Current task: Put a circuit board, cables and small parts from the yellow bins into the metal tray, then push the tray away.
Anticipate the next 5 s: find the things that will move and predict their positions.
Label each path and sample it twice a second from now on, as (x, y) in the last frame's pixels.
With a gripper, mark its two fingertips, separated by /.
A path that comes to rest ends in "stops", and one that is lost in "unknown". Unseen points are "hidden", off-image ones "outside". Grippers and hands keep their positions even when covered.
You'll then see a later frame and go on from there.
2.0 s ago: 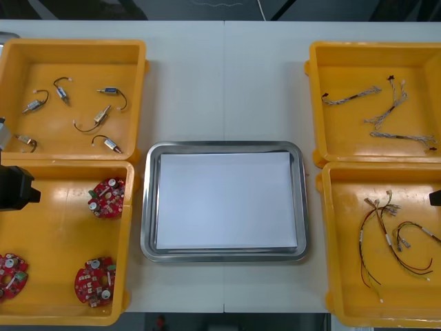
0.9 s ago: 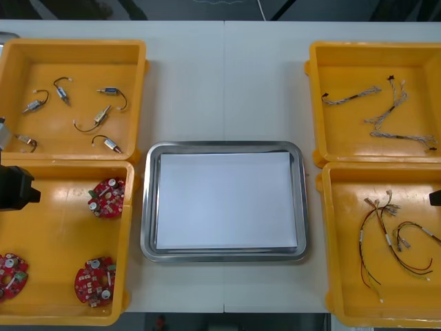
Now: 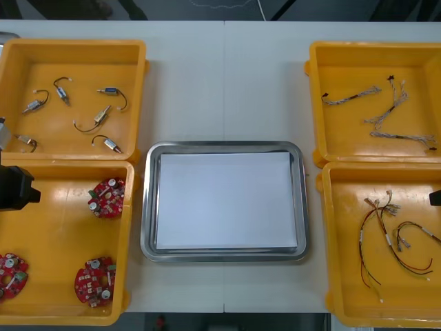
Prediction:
left gripper: (37, 199)/(10, 204) (37, 199)/(10, 204) (37, 199)/(10, 204) (41, 204)/(13, 209) (41, 219)/(13, 226) (29, 241)/(4, 247) (25, 250)/(1, 257) (26, 257)/(2, 265) (28, 263)/(6, 271) (25, 266)/(10, 272) (22, 263)/(12, 267)
right gripper: (432, 201)/(440, 203) (432, 201)/(440, 203) (432, 201)/(440, 203) (432, 201)/(440, 203) outside outside outside (428, 254)/(440, 238) (426, 254)/(440, 238) (428, 247)/(440, 233) (433, 241)/(437, 237)

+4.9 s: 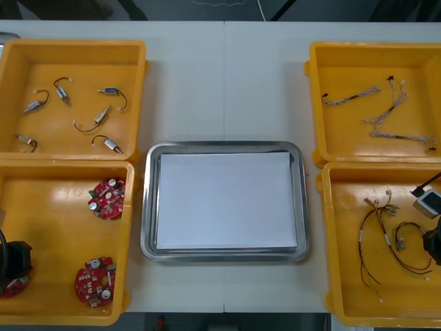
round red circuit board: (9, 277) (8, 253) (47, 228) (105, 211) (151, 211) (170, 219) (177, 222) stops
red, black and yellow cable: (421, 235) (425, 215) (432, 205) (434, 192) (423, 169) (417, 168) (412, 168) (410, 168) (388, 165) (336, 164) (287, 176)
left gripper: (21, 268)/(12, 272) (22, 243)/(13, 247) (62, 218)/(52, 222) (120, 202)/(111, 206) (165, 202)/(155, 206) (183, 210)/(174, 215) (193, 213)/(180, 218) (197, 204)/(175, 212) (176, 163)/(147, 172) (119, 134)/(90, 143) (68, 119)/(40, 128)
right gripper: (433, 241)/(437, 237) outside outside outside outside (439, 170)/(440, 166) (435, 171)/(437, 167) (432, 170)/(435, 166) (405, 165)/(408, 161) (351, 164)/(353, 160) (298, 176)/(300, 171)

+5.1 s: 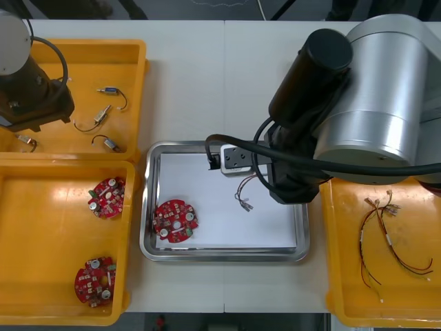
red, black and yellow cable: (279, 182) (265, 212) (261, 216) (261, 220) stops
small metal motor with wire: (27, 141) (27, 141) (27, 141) (27, 141) (27, 141) (28, 141) (27, 135) (35, 121) (71, 134) (114, 154) (157, 173)
left gripper: (62, 119)/(33, 128) (44, 114)/(15, 123) (41, 121)/(13, 130) (39, 130)/(13, 138) (38, 135)/(13, 143) (33, 138)/(21, 142) (31, 131)/(23, 134) (40, 117)/(32, 120) (77, 130)/(69, 132) (120, 151)/(112, 151) (163, 172)/(155, 170)
right gripper: (289, 181)/(291, 177) (269, 208)/(270, 204) (263, 213)/(264, 209) (262, 218)/(262, 213) (260, 225)/(261, 210) (259, 221)/(261, 197) (264, 194)/(269, 168) (305, 153)/(317, 128) (346, 138)/(360, 115) (384, 130)/(400, 109) (422, 122)/(440, 103)

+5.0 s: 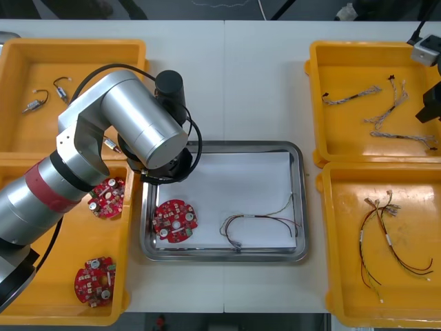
twisted white cable: (405, 139) (405, 139) (405, 139) (405, 139) (405, 139) (405, 139) (405, 139) (405, 138) (405, 135) (412, 117) (403, 91)
left gripper: (163, 172)/(155, 170) (170, 168)/(153, 165) (176, 164)/(151, 160) (148, 147)/(122, 142) (111, 126)/(85, 121) (74, 105)/(48, 100) (64, 104)/(38, 98) (54, 103)/(29, 97) (48, 104)/(23, 97) (44, 108)/(23, 101) (37, 105)/(30, 101)
right gripper: (422, 122)/(440, 103) (422, 125)/(439, 106) (422, 127)/(438, 108) (419, 133)/(433, 114) (414, 140)/(426, 120) (409, 148)/(420, 127) (407, 148)/(417, 128) (407, 145)/(414, 131) (410, 136)/(412, 132) (419, 119)/(421, 115) (415, 92)/(416, 88)

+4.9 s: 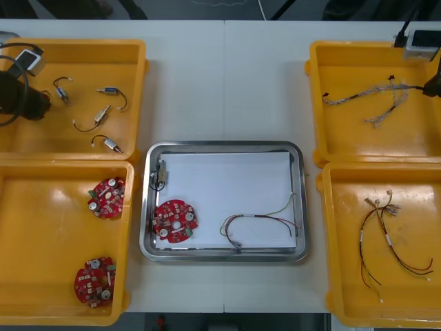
twisted white cable: (418, 90) (344, 91) (295, 118) (262, 161) (256, 171) (257, 173) stops
small metal motor with wire: (37, 103) hidden hidden (33, 100) (41, 104) (51, 108) (61, 113) (63, 112) (112, 132) (166, 158) (185, 169)
left gripper: (39, 106)/(31, 102) (31, 100)/(24, 96) (31, 98)/(24, 94) (36, 99)/(29, 96) (45, 103)/(38, 100) (55, 108)/(47, 105) (65, 113)/(57, 110) (68, 112)/(60, 109) (116, 132)/(108, 129) (171, 159)/(162, 156) (190, 170)/(181, 168)
right gripper: (429, 92)/(430, 88) (361, 92)/(362, 88) (311, 118)/(312, 114) (273, 162)/(274, 158) (265, 173)/(266, 167) (265, 177)/(266, 168) (264, 180)/(266, 168) (280, 172)/(285, 146) (302, 134)/(318, 110) (360, 145)/(381, 128) (400, 165)/(423, 156)

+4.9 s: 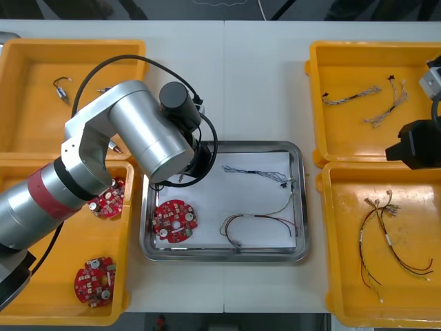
left gripper: (189, 170)/(181, 168) (194, 171)/(184, 168) (175, 148)/(154, 144) (150, 132)/(120, 126) (98, 141)/(69, 137) (47, 150)/(18, 148) (24, 178)/(3, 180) (16, 188)/(0, 190) stops
right gripper: (392, 158)/(418, 147) (433, 192)/(440, 193) (433, 197)/(440, 198) (422, 201)/(432, 201) (371, 203)/(385, 192) (319, 206)/(338, 183) (261, 225)/(271, 199) (240, 247)/(242, 221) (233, 260)/(234, 236) (230, 265)/(230, 243) (229, 266)/(229, 244)

